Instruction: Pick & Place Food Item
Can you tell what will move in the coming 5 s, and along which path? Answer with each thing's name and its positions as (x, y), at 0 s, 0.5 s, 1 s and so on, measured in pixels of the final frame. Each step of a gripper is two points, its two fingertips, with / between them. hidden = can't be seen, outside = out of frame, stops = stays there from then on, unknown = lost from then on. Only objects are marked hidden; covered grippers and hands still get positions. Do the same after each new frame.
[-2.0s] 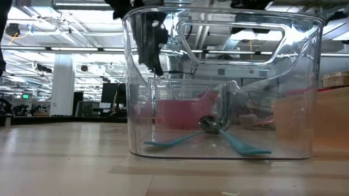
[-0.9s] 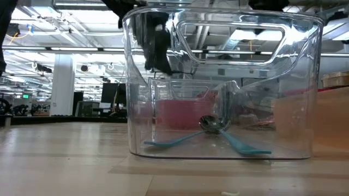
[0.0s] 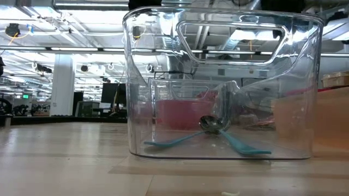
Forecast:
taco seasoning packet: (264, 125) (264, 125) (264, 125) (264, 125) (263, 123) (262, 105) (259, 67) (246, 43) (227, 39) (222, 30) (223, 30)
robot's left gripper: (161, 5)/(162, 1) (161, 7)/(161, 1) (161, 6)/(161, 0) (161, 4)/outside (161, 4)/outside (161, 4)/outside outside (211, 16)/(217, 5) (212, 23)/(220, 12) (210, 27)/(218, 17) (213, 23)/(216, 19)
robot's right gripper: (276, 42)/(281, 44) (271, 87)/(279, 89) (270, 105)/(278, 106) (273, 117)/(280, 118) (283, 128)/(287, 128) (289, 113)/(289, 113) (278, 65)/(278, 65) (262, 54)/(262, 54) (244, 53)/(244, 53) (236, 42)/(236, 42) (236, 42)/(236, 42)

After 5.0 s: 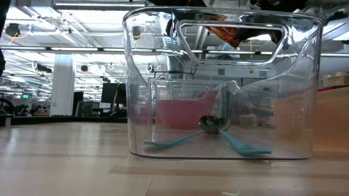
taco seasoning packet: (223, 30) (222, 31) (227, 29) (250, 0) hidden (345, 2) (341, 25) (334, 63) (334, 74) (330, 81) (332, 84)
robot's left gripper: (213, 23)/(216, 19) (214, 21)/(214, 21) (217, 19)/(217, 19) outside outside outside outside (340, 52)/(340, 52) (327, 69)/(327, 69) (319, 81)/(319, 81) (325, 79)/(325, 79)
robot's right gripper: (236, 42)/(236, 42) (235, 40)/(239, 45) (246, 35)/(256, 49) (254, 27)/(261, 40) (261, 4)/(266, 21) outside/(277, 7) stops

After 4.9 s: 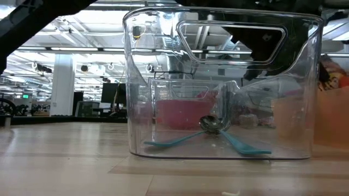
taco seasoning packet: (333, 81) (330, 98) (335, 91) stops
robot's left gripper: (327, 78)/(327, 78) (317, 82)/(328, 77) (311, 73)/(327, 65) (309, 29)/(325, 15) outside outside outside outside outside outside outside
robot's right gripper: outside/(278, 8) outside/(278, 8) outside/(278, 8) outside/(278, 8) outside/(278, 8) outside outside/(271, 12) (255, 22)/(260, 31) (248, 26)/(259, 35) (245, 63)/(263, 69) (250, 100)/(270, 102)

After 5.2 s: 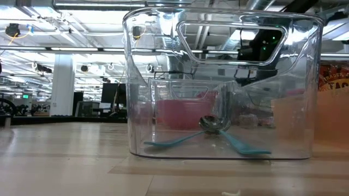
small packaged food item: (248, 120) (248, 120) (250, 120) (253, 120) (255, 120) (256, 120) (256, 120) (256, 119) (256, 118) hidden hidden
robot's right gripper: (251, 107)/(271, 111) (245, 114)/(265, 119) (243, 122)/(263, 128) (247, 123)/(268, 129) (250, 124)/(269, 128) (251, 124)/(270, 127) (251, 122)/(269, 126) (251, 121)/(268, 125) (252, 120)/(263, 123) (240, 81)/(250, 87) outside

